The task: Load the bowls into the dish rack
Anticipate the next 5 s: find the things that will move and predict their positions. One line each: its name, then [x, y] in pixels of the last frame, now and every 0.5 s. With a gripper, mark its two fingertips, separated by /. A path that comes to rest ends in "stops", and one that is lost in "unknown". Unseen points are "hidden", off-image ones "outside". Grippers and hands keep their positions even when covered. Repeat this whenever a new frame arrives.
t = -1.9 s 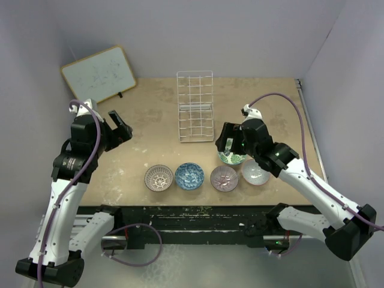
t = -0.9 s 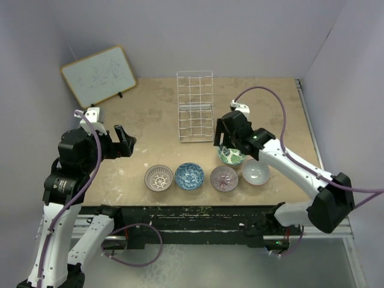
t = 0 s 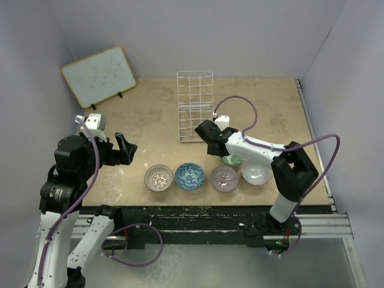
green leaf-patterned bowl: [233, 152] [233, 153] [234, 153] [233, 144] [219, 128] [211, 123] [206, 121] [200, 120] [191, 122] [191, 121] [201, 120]
robot's right gripper: [215, 150]/[223, 151] [219, 152]/[221, 152] [221, 150]/[222, 150] [221, 140]/[222, 140] [214, 123]/[214, 124] [212, 119]/[212, 120] [211, 111]/[211, 111] [199, 117]/[199, 117] [191, 119]/[191, 120] [190, 119]/[190, 119] [196, 122]/[196, 123]

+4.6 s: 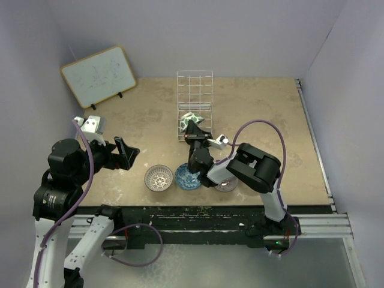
green leaf-patterned bowl: [192, 122] [204, 119] [217, 116] [219, 113] [216, 114] stops
white wire dish rack: [195, 106] [199, 105] [203, 104] [204, 101] stops
robot's right gripper: [191, 120]/[192, 120] [199, 123]/[199, 123] [217, 117]/[217, 117] [223, 110]/[223, 111] [221, 113]/[221, 113] [223, 118]/[221, 124] [224, 114]/[222, 119] [223, 104]/[220, 109] [226, 99]/[223, 105] [229, 101]/[237, 112] [211, 165]/[227, 167]

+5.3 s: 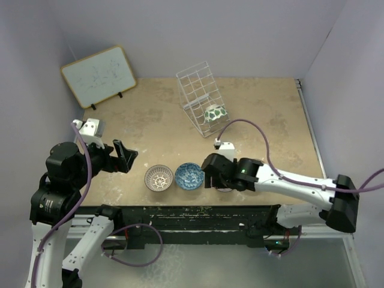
purple bowl: [224, 179] hidden hidden [228, 180] [222, 148] [216, 115] [210, 95] [207, 101] stops
robot's right gripper: [208, 181]/[224, 180] [210, 187]/[219, 185] [210, 187]/[217, 185] [216, 182]/[216, 182] [213, 137]/[213, 137] [211, 99]/[211, 99] [210, 91]/[210, 91] [208, 95]/[208, 95] [207, 97]/[207, 97] stops

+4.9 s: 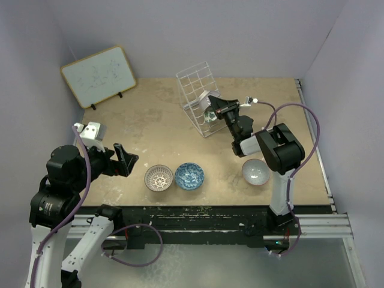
green leaf-patterned bowl: [215, 115] [215, 116] [214, 119] [218, 127] [232, 150] [239, 162] stops
purple bowl: [209, 101] [210, 104] [211, 105] [212, 105] [221, 129] [221, 141] [214, 139] stops
robot's right gripper: [210, 96]/[210, 97] [211, 96]/[210, 100] [215, 98]/[214, 104] [217, 95]/[216, 101] [216, 96]/[215, 101] [215, 96]/[215, 102] [217, 99]/[221, 108] [220, 107]/[233, 117] [221, 120]/[239, 124] [218, 137]/[235, 138] [222, 139]/[226, 139]

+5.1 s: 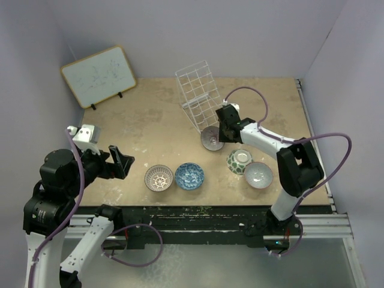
purple bowl: [213, 138] [208, 141] [209, 142] [210, 141] hidden hidden [216, 142] [209, 135] [213, 125] [216, 116] [219, 107]
robot's right gripper: [223, 139]/[226, 139] [218, 142]/[219, 142] [218, 150]/[222, 150] [216, 144]/[230, 143] [204, 150]/[214, 144] [200, 156]/[209, 150] [206, 150]/[207, 149] [194, 139]/[195, 139] [205, 121]/[205, 121] [214, 100]/[214, 100] [218, 103]/[218, 103]

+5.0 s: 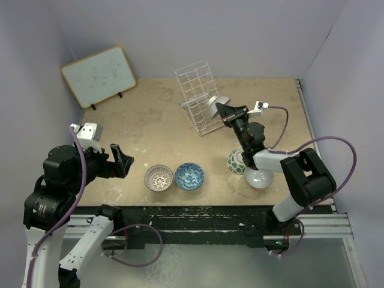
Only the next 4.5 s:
purple bowl: [219, 107] [220, 113] [222, 109] [221, 99] [220, 97] [220, 97] [219, 96] [217, 98] [210, 101] [200, 105]
white wire dish rack: [201, 98] [201, 97] [201, 94] [201, 91] [200, 91] [200, 90] [199, 90] [197, 91] [190, 94] [180, 98]
robot's right gripper: [217, 103]/[218, 103] [217, 109]/[217, 110] [222, 104]/[222, 105] [222, 94]/[222, 94] [223, 95]/[223, 95] [223, 94]/[223, 94] [223, 94]/[223, 94] [221, 95]/[221, 96] [214, 103]/[214, 103] [199, 107]/[199, 107]

